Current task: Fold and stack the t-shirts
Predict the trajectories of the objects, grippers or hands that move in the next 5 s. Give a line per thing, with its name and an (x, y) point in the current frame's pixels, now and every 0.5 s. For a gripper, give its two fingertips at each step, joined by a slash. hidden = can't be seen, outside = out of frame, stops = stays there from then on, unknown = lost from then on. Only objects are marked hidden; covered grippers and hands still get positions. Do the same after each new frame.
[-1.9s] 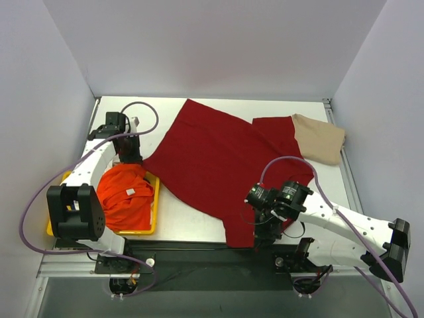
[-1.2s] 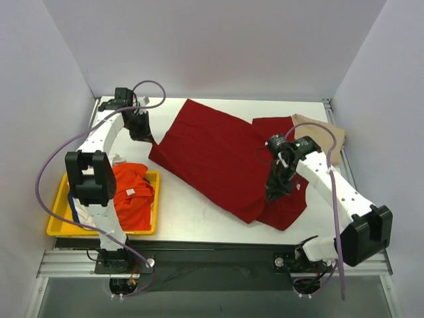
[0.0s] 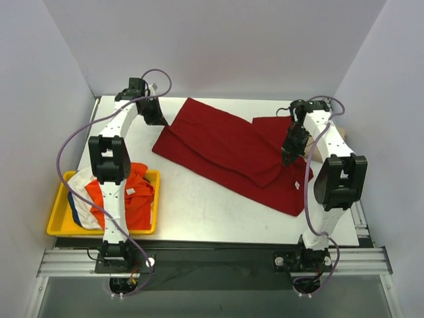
dark red t-shirt: (233, 155) (233, 154) (233, 154) (233, 155) (232, 157) (229, 163) (229, 168) stops
robot's left gripper: (167, 125)/(167, 125) (169, 128)/(170, 128) (161, 134)/(172, 129) (175, 142)/(184, 136) (170, 146)/(179, 139) (161, 156)/(172, 150) (155, 162)/(168, 156) stops
robot's right gripper: (285, 165)/(287, 166) (287, 165)/(289, 166) (281, 159)/(295, 165) (273, 190)/(286, 198) (267, 205)/(280, 211) (260, 219)/(274, 225) (251, 190)/(264, 196) (247, 195)/(257, 198) (248, 197)/(257, 199) (250, 198)/(253, 199) (248, 181)/(251, 181)

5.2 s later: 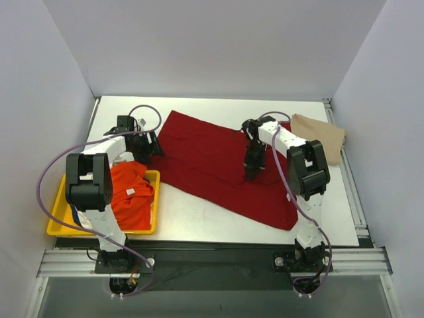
dark red t-shirt: (229, 168) (229, 168) (229, 168) (229, 168) (229, 169) (229, 173) (230, 178) (230, 178) (230, 180) (230, 184) (231, 185)
robot's left gripper: (152, 162)/(165, 156) (152, 163)/(165, 157) (152, 163)/(165, 157) (152, 160)/(164, 154) (162, 160)/(174, 154) (159, 163)/(171, 156) (154, 166)/(167, 160) (168, 141)/(181, 137) (181, 147)/(193, 143) (173, 155)/(186, 151) (170, 148)/(183, 144)
robot's right gripper: (249, 179)/(252, 179) (247, 171)/(249, 171) (239, 164)/(250, 167) (246, 170)/(259, 174) (255, 194)/(268, 198) (254, 207)/(267, 212) (254, 210)/(267, 215) (257, 178)/(270, 183) (259, 183)/(272, 187) (258, 194)/(271, 198) (268, 156)/(280, 162)

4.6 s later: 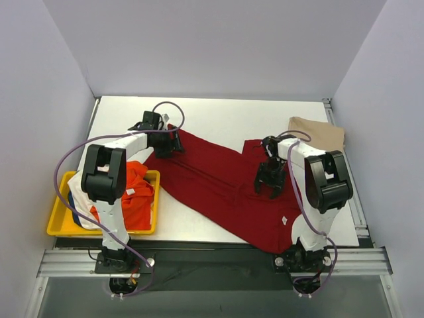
robot's left gripper: (171, 156)/(184, 152) (170, 145)/(183, 140) (168, 146)/(182, 141) (168, 148)/(181, 143) (170, 151)/(183, 145) (172, 151)/(185, 145) (172, 146)/(186, 141) (168, 131)/(182, 127) (163, 123)/(171, 120) (166, 123)/(171, 121) (169, 124)/(169, 124)
robot's right gripper: (258, 194)/(271, 198) (277, 140)/(288, 145) (278, 138)/(286, 141) (286, 134)/(293, 137) (283, 132)/(289, 135) (281, 137)/(287, 139) (283, 138)/(285, 139) (282, 133)/(284, 134) (279, 132)/(281, 133) (276, 133)/(277, 134) (275, 133)/(277, 134)

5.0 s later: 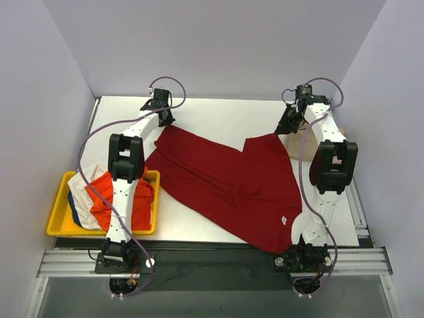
dark red t-shirt: (231, 184) (231, 184) (230, 170) (230, 172) (229, 176) (228, 180) (227, 182) stops
robot's left gripper: (169, 124)/(169, 124) (174, 123)/(174, 123) (180, 104)/(180, 104) (176, 117)/(176, 117) (167, 116)/(167, 116) (161, 126)/(161, 126) (157, 129)/(157, 129) (153, 136)/(153, 136) (145, 136)/(152, 131) (176, 139)/(183, 135) (174, 146)/(182, 143)
robot's right gripper: (275, 133)/(277, 134) (278, 129)/(280, 130) (293, 110)/(295, 111) (291, 123)/(293, 124) (287, 144)/(288, 146) (284, 161)/(286, 162) (279, 178)/(281, 179) (277, 189)/(279, 190) (264, 207)/(277, 212) (254, 181)/(265, 185) (250, 176)/(259, 179)

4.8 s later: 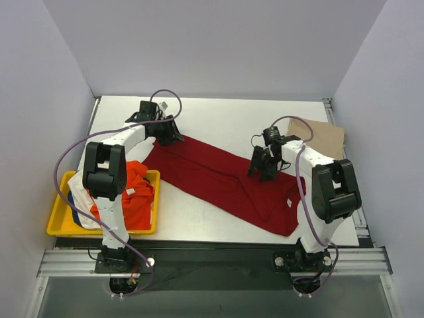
robot's left gripper: (176, 144)/(184, 141) (173, 150)/(181, 146) (171, 155)/(179, 151) (171, 156)/(179, 152) (171, 152)/(178, 149) (174, 133)/(181, 130) (175, 141)/(182, 137) (174, 140)/(181, 137) (171, 137)/(178, 133) (174, 129)/(182, 124) (193, 152)/(201, 147)
robot's right gripper: (249, 176)/(260, 180) (252, 178)/(254, 178) (241, 182)/(243, 182) (230, 186)/(236, 187) (245, 172)/(258, 176) (283, 176)/(295, 183) (293, 182)/(303, 188) (298, 185)/(306, 190) (295, 184)/(306, 189) (283, 161)/(295, 166) (271, 178)/(283, 182)

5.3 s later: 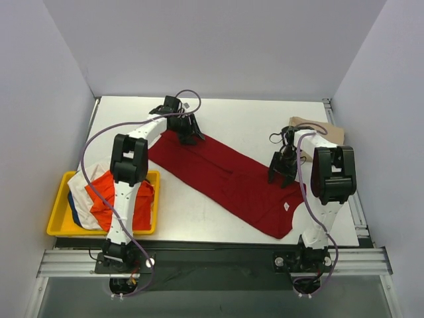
dark red t-shirt: (229, 182) (229, 184) (229, 187) (226, 187) (223, 187) (218, 191) stops
robot's left gripper: (196, 144)/(204, 140) (203, 139)/(210, 135) (204, 133)/(213, 130) (191, 142)/(200, 137) (194, 144)/(203, 140) (205, 141)/(213, 139) (213, 143)/(222, 142) (203, 125)/(213, 122) (196, 122)/(206, 119) (193, 118)/(202, 113) (195, 120)/(203, 114)
robot's right gripper: (270, 183)/(281, 188) (264, 198)/(276, 202) (261, 194)/(273, 198) (260, 198)/(273, 201) (247, 211)/(260, 215) (234, 225)/(247, 228) (230, 225)/(244, 228) (247, 143)/(258, 147) (250, 130)/(258, 134) (244, 120)/(252, 125) (242, 115)/(249, 122)

